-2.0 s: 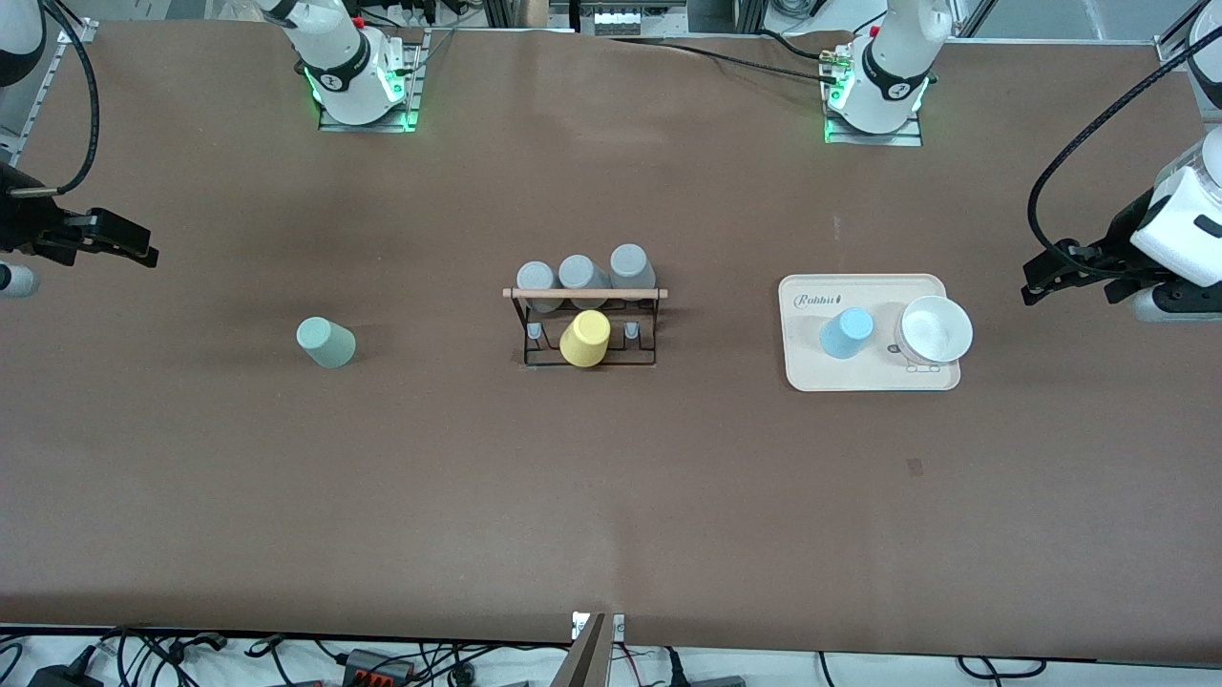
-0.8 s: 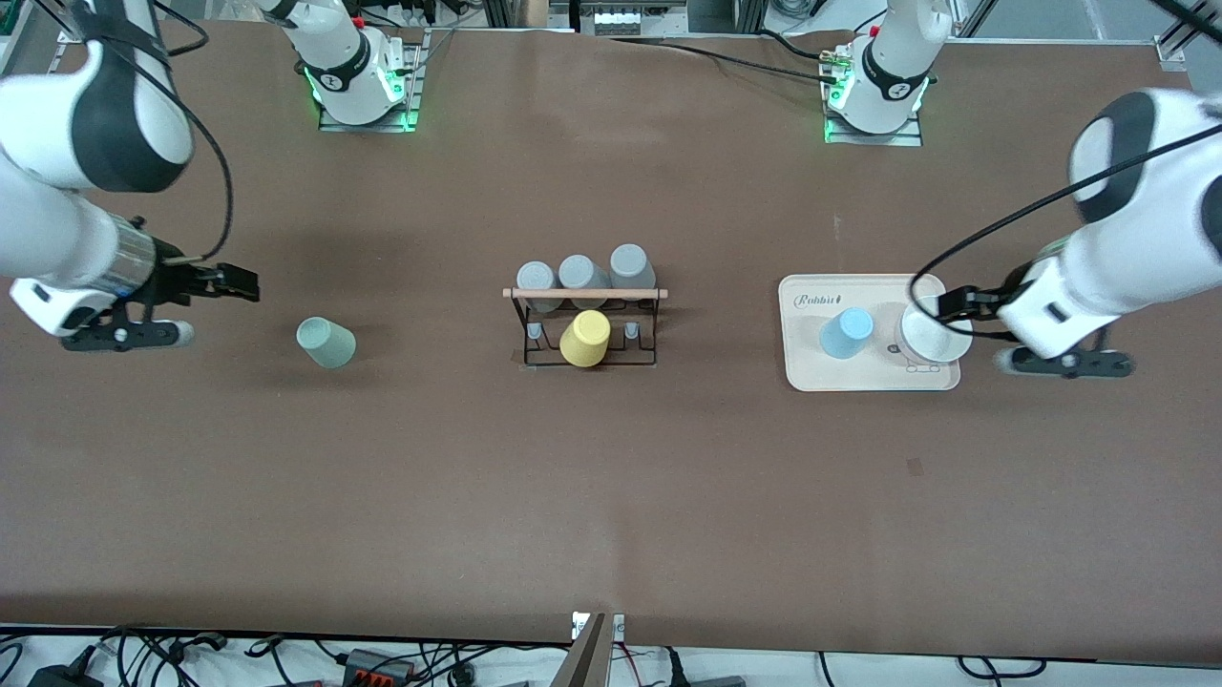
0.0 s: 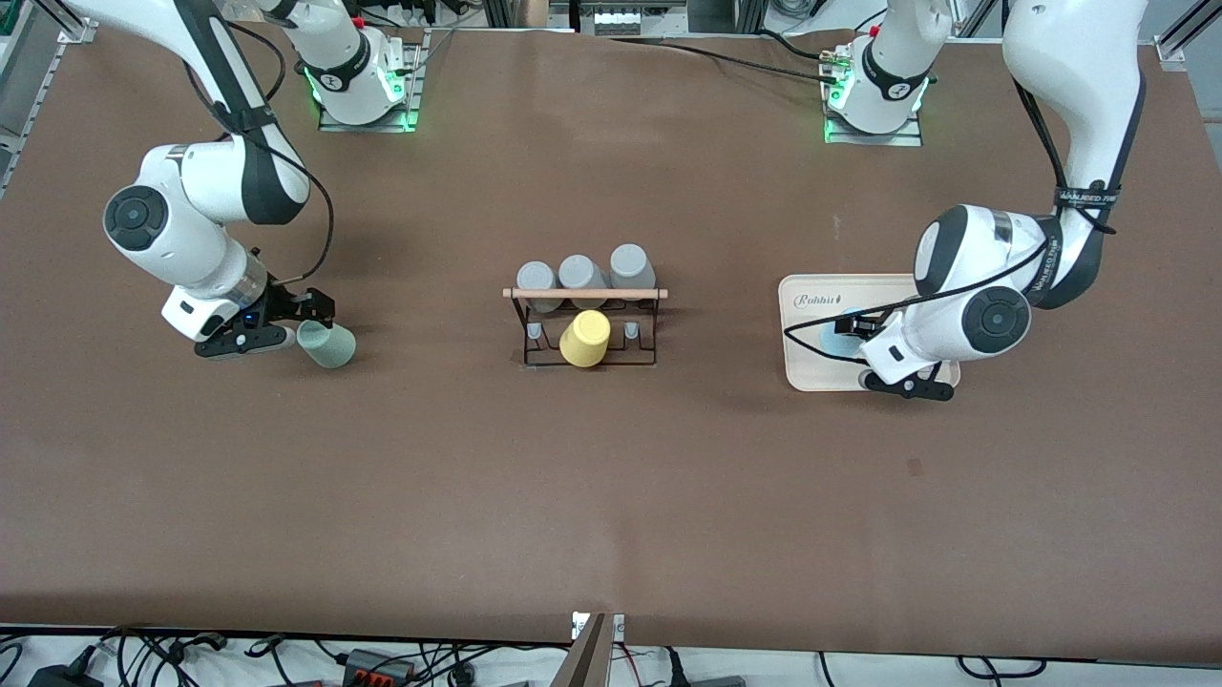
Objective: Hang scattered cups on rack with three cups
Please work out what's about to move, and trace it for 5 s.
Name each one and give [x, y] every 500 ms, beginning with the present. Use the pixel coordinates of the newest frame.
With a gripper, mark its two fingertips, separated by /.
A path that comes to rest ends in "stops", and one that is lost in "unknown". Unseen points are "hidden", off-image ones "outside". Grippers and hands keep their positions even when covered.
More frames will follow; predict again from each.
light blue cup: [846, 332] [846, 332] [846, 332] [846, 333] [832, 338] [798, 349] [760, 359] [699, 355] hidden hidden hidden
robot's left gripper: [845, 330]/[897, 337] [835, 331]/[885, 338] [829, 327]/[879, 331] [830, 324]/[869, 327] [837, 324]/[872, 327] [826, 328]/[866, 335] [749, 328]/[792, 342] [658, 324]/[700, 337] [627, 320]/[667, 330] [621, 317]/[660, 326] [619, 317]/[656, 327]

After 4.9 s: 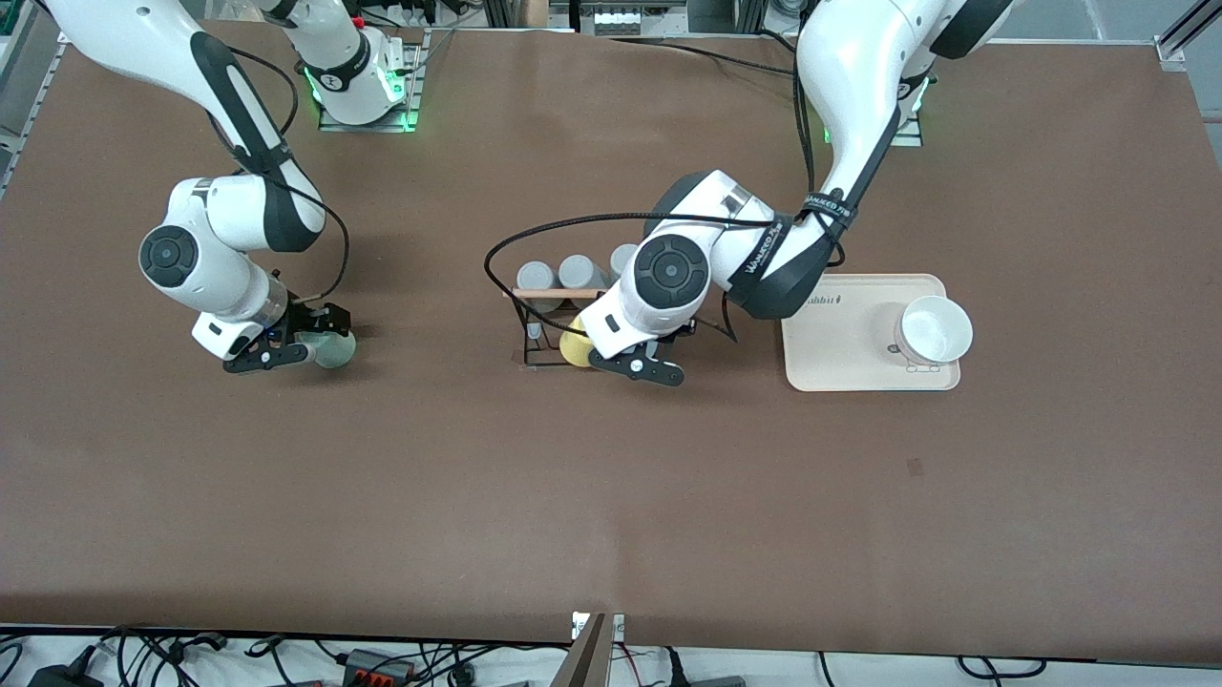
pale green cup: [328, 345] [328, 345] [330, 348] [328, 354] [349, 360] [415, 356] [481, 351] [524, 345] [533, 342] stops
robot's left gripper: [619, 318]/[657, 327] [620, 320]/[658, 329] [628, 311]/[684, 323] [727, 352]/[790, 353] [887, 392]/[958, 385] [1005, 350]/[1084, 347] [1041, 304]/[1121, 302] [1016, 308]/[1091, 306] [1013, 302]/[1088, 301] [1014, 285]/[1090, 283] [1016, 282]/[1091, 281]
robot's right gripper: [294, 341]/[343, 332] [297, 341]/[345, 332] [308, 340]/[342, 334] [299, 346]/[336, 339] [323, 349]/[366, 345] [432, 346]/[475, 350] [479, 337]/[521, 341] [502, 326]/[543, 331] [515, 321]/[555, 326] stops

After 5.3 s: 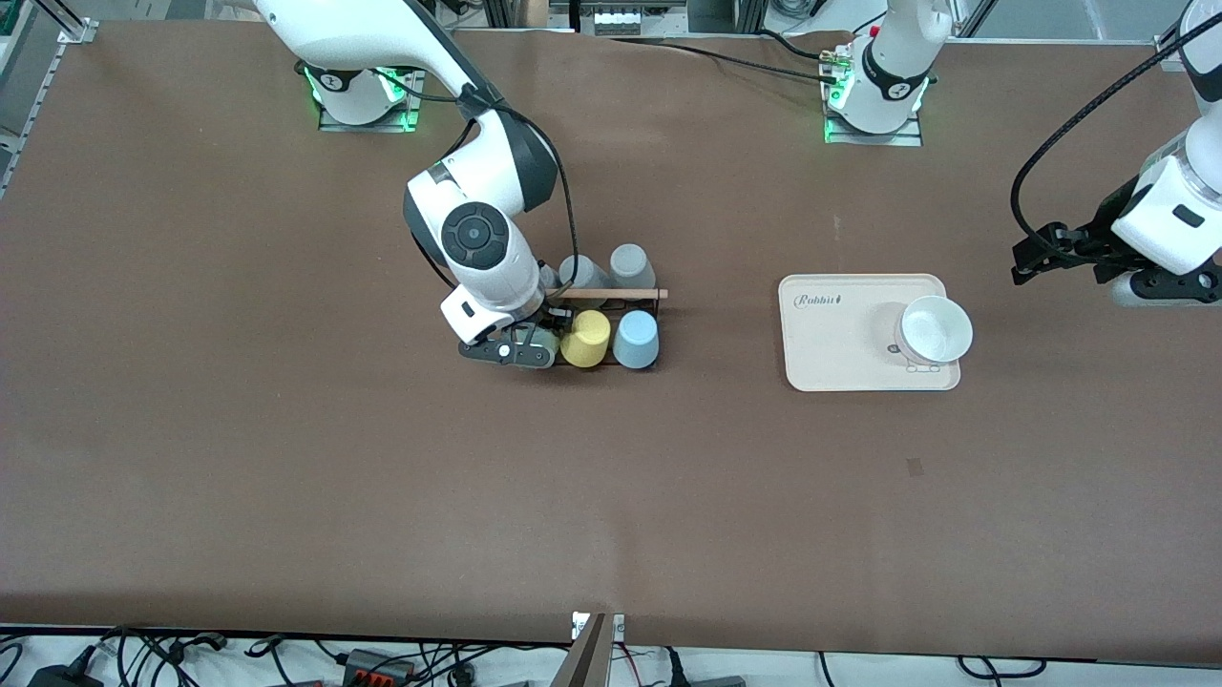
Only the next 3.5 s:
robot's right gripper: [517, 325]/[555, 330] [509, 324]/[562, 331] [467, 319]/[525, 328] [235, 325]/[303, 329] [52, 270]/[129, 279] [82, 252]/[157, 259] stops

